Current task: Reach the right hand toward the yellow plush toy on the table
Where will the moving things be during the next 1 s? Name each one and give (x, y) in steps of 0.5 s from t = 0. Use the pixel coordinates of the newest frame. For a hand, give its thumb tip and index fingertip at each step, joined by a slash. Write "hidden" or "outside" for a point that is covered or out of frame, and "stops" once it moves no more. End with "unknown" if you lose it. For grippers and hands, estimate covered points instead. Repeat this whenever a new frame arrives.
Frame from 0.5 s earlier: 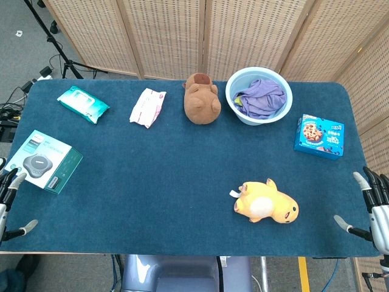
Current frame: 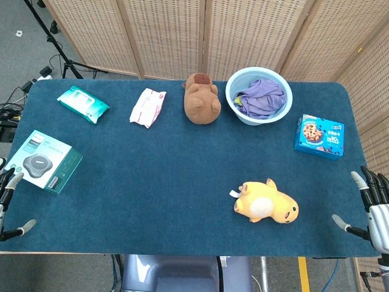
right robot hand: (333, 215)/(352, 172) (315, 207)/(314, 175) (292, 223)/(270, 199)

